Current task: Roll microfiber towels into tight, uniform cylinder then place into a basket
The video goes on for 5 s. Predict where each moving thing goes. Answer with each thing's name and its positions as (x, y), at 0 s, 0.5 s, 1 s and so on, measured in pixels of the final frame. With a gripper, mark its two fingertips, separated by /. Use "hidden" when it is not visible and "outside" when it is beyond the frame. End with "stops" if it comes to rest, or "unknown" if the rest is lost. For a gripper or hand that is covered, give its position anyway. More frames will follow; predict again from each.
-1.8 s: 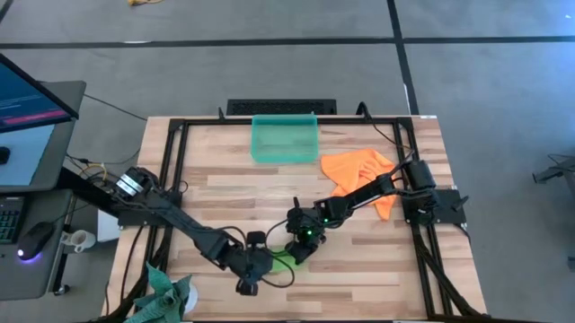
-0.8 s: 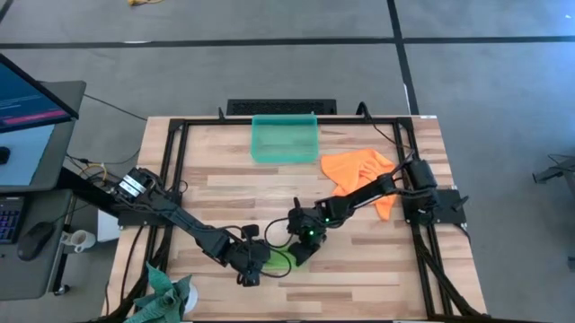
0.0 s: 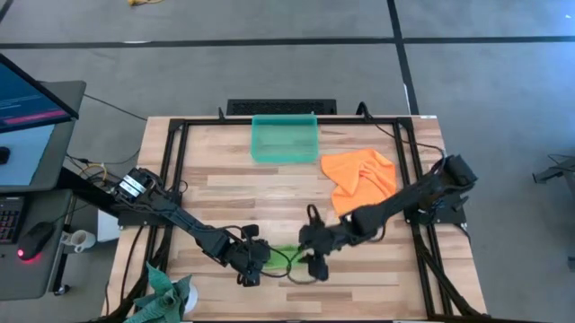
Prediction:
robot's left gripper: (265, 253)/(265, 260) (265, 253)/(265, 260) (265, 253)/(266, 260) (277, 261)/(276, 268) (279, 253)/(279, 260) stops
robot's right gripper: (297, 262)/(298, 250) (290, 266)/(289, 266) (295, 259)/(295, 258) (294, 258)/(294, 258) (294, 257)/(294, 257) (294, 258)/(294, 258) (295, 261)/(296, 258) (310, 243)/(311, 239) (305, 244)/(306, 241) (292, 251)/(294, 238) (290, 255)/(292, 241)

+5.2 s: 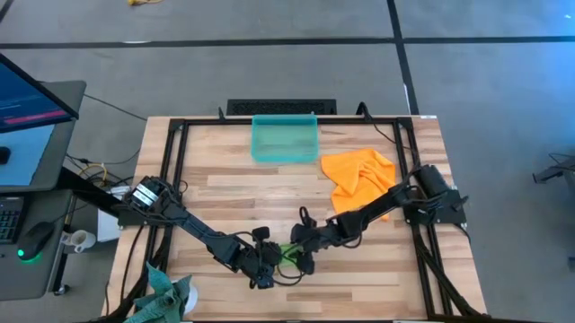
green microfiber towel: (284, 256) (283, 256) (282, 257) (281, 258) (280, 258) (280, 258) (280, 258) (280, 258) (280, 258) (280, 258) (280, 244)
robot's left gripper: (275, 255)/(276, 262) (276, 254)/(276, 261) (273, 254)/(273, 262) (255, 239)/(257, 246) (247, 240)/(251, 252) (253, 246)/(256, 257) (257, 250)/(260, 259) (260, 247)/(262, 257) (262, 254)/(265, 263) (263, 257)/(264, 261) (266, 250)/(266, 251)
robot's right gripper: (289, 258)/(291, 244) (294, 262)/(295, 253) (295, 260)/(295, 258) (294, 259)/(295, 257) (294, 259)/(294, 256) (294, 259)/(295, 257) (294, 259)/(294, 256) (294, 259)/(294, 256) (294, 259)/(294, 256) (293, 258)/(294, 256) (290, 251)/(290, 249)

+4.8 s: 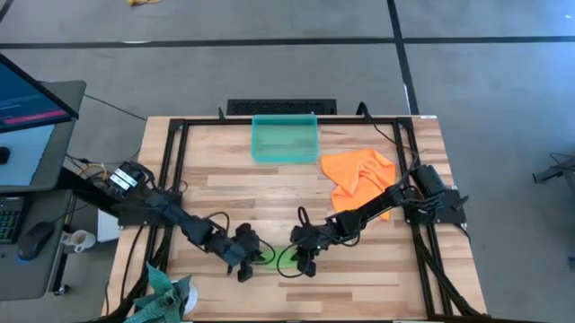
green microfiber towel: (280, 257) (280, 224) (280, 190) (280, 162) (282, 158) (285, 155) (287, 153) (287, 154) (288, 156) (292, 158) (293, 157)
robot's left gripper: (265, 257)/(265, 258) (265, 238)/(265, 239) (268, 195)/(268, 196) (265, 154)/(265, 155) (270, 142)/(271, 143) (272, 146)/(272, 147) (274, 136)/(278, 142) (265, 122)/(268, 126) (263, 122)/(266, 126) (263, 134)/(265, 139) (274, 173)/(275, 178)
robot's right gripper: (291, 258)/(291, 256) (290, 239)/(291, 237) (291, 203)/(291, 201) (291, 158)/(292, 156) (294, 143)/(295, 141) (298, 148)/(298, 147) (299, 152)/(300, 151) (301, 157)/(301, 154) (301, 160)/(305, 151) (309, 161)/(312, 152) (327, 176)/(329, 164)

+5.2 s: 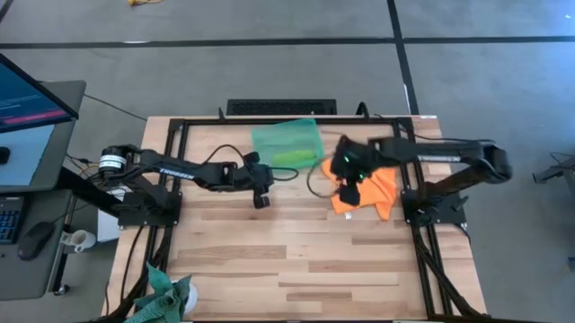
orange microfiber towel: (361, 180) (361, 180) (361, 180) (361, 180) (361, 180) (361, 180) (360, 186) (358, 191) stops
robot's left gripper: (273, 176)/(274, 181) (264, 162)/(267, 167) (271, 166)/(273, 171) (274, 198)/(275, 205) (273, 206)/(273, 213) (273, 206)/(273, 212) (272, 206)/(272, 212) (272, 206)/(272, 212) (275, 209)/(275, 215) (297, 216)/(296, 222) (313, 222)/(312, 231)
robot's right gripper: (335, 192)/(336, 179) (343, 210)/(346, 198) (342, 221)/(346, 208) (334, 233)/(339, 221) (328, 221)/(334, 209) (329, 218)/(336, 210) (311, 238)/(316, 232) (304, 238)/(308, 233) (302, 235)/(304, 230) (329, 226)/(331, 221) (331, 226)/(334, 221)

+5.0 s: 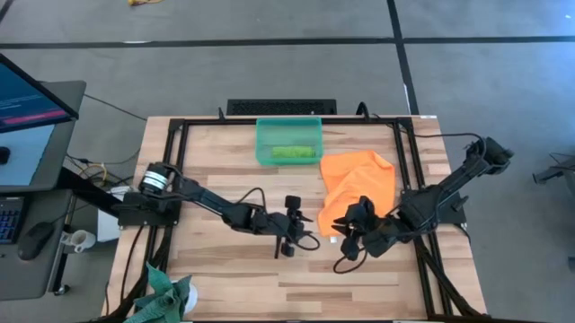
orange microfiber towel: (358, 192) (358, 192) (351, 198) (344, 203) (328, 215) (321, 220) stops
robot's left gripper: (313, 222)/(312, 231) (329, 220)/(328, 230) (318, 222)/(318, 229) (299, 227)/(299, 233) (263, 227)/(262, 232) (263, 230)/(263, 234) (260, 236)/(259, 240) (258, 240)/(257, 246) (264, 239)/(262, 250) (263, 229)/(262, 239) (268, 239)/(268, 240)
robot's right gripper: (331, 226)/(334, 221) (334, 219)/(337, 214) (335, 219)/(337, 214) (335, 218)/(338, 214) (335, 218)/(338, 214) (335, 218)/(338, 214) (335, 218)/(338, 214) (335, 219)/(337, 214) (333, 222)/(335, 217) (325, 231)/(327, 225) (321, 260)/(321, 253)

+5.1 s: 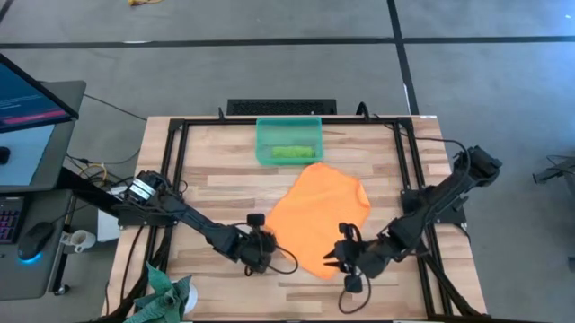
orange microfiber towel: (317, 221) (314, 224) (312, 226) (312, 226) (312, 226) (309, 233) (305, 244) (305, 240) (304, 231) (306, 212) (314, 179)
robot's left gripper: (269, 241)/(269, 242) (266, 259)/(266, 259) (264, 262)/(264, 262) (264, 263)/(264, 263) (264, 263)/(264, 263) (259, 272)/(259, 273) (247, 277)/(247, 277) (254, 254)/(254, 254) (261, 219)/(261, 219) (264, 190)/(264, 190) (263, 137)/(263, 137)
robot's right gripper: (324, 265)/(323, 258) (329, 273)/(328, 266) (330, 296)/(328, 283) (330, 292)/(330, 280) (333, 283)/(333, 282) (339, 294)/(339, 294) (340, 311)/(340, 310) (348, 290)/(348, 290) (350, 251)/(350, 251) (349, 213)/(349, 213) (354, 151)/(354, 151)

